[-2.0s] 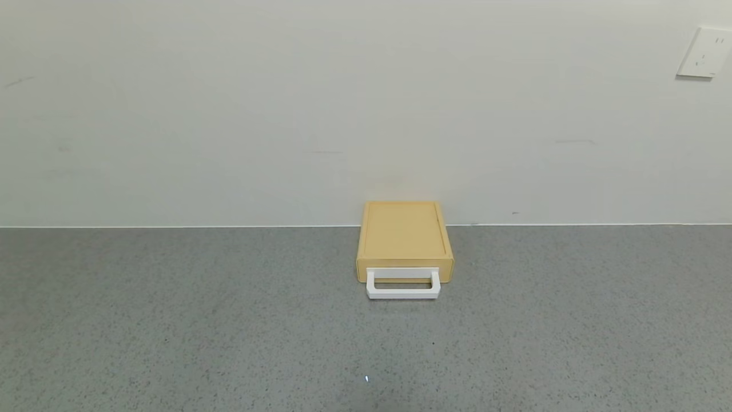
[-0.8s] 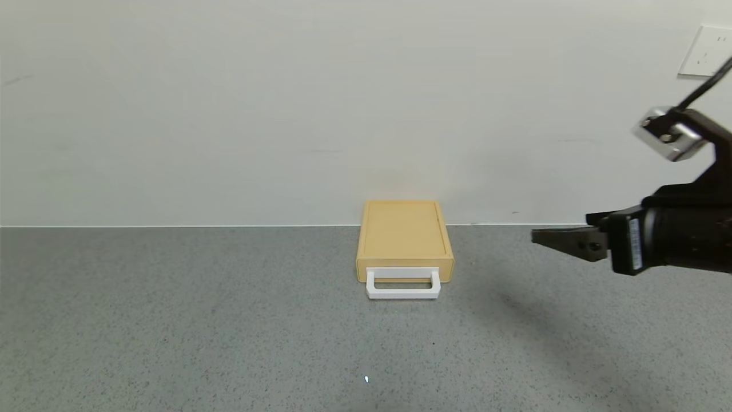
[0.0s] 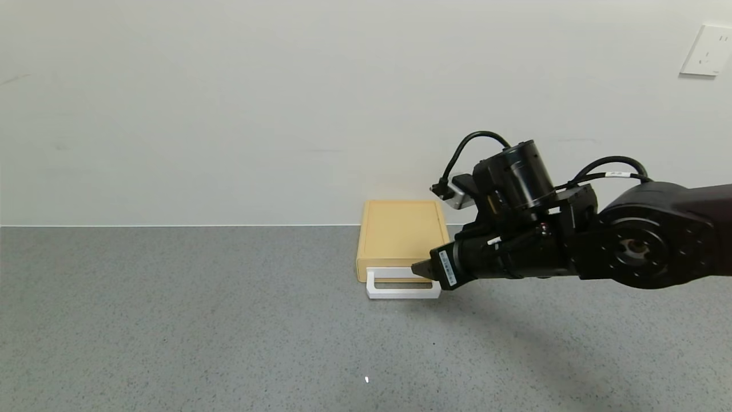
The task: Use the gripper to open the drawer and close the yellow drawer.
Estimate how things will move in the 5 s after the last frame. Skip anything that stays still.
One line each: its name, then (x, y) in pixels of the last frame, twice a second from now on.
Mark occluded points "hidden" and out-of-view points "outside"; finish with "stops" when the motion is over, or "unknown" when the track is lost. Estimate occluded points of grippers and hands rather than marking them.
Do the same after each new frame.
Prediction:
yellow drawer with white handle: (405, 251) (405, 251) (405, 251) (405, 251) (405, 251) (405, 256) (406, 270) (407, 286) (409, 295) (409, 301) (409, 307)
robot's right gripper: (438, 263) (420, 265) (409, 279) (407, 277) (409, 281) (407, 289) (412, 311) (422, 329) (425, 345) (427, 360) (432, 370)

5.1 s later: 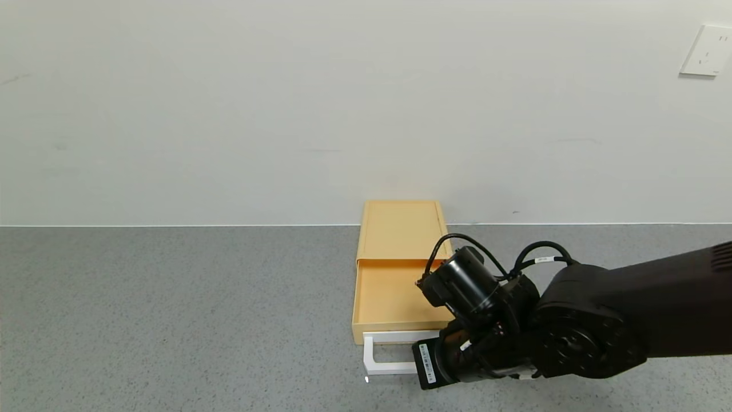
robot's right gripper: (432, 367) (453, 324) (508, 249) (525, 234) (525, 235) (521, 244) (490, 289) (461, 331) (435, 351) (423, 353) (417, 349)

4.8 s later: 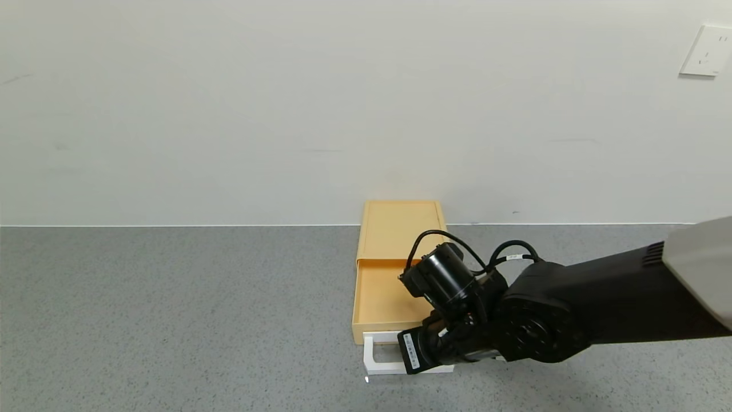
yellow drawer with white handle: (409, 309) (409, 309) (409, 309) (406, 300) (406, 285) (406, 271) (405, 258) (405, 251) stops
robot's right gripper: (419, 350) (415, 351) (409, 344) (401, 332) (403, 312) (408, 294) (406, 279) (406, 274) (406, 271) (435, 243) (508, 240)

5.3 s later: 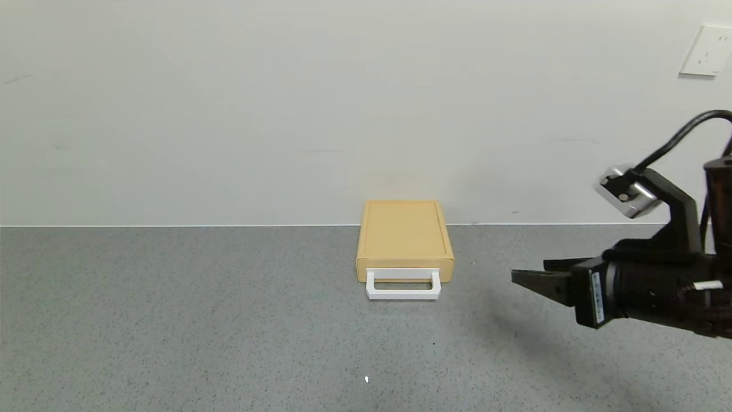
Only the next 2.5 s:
robot's right gripper: (544, 276) (645, 295) outside outside outside outside

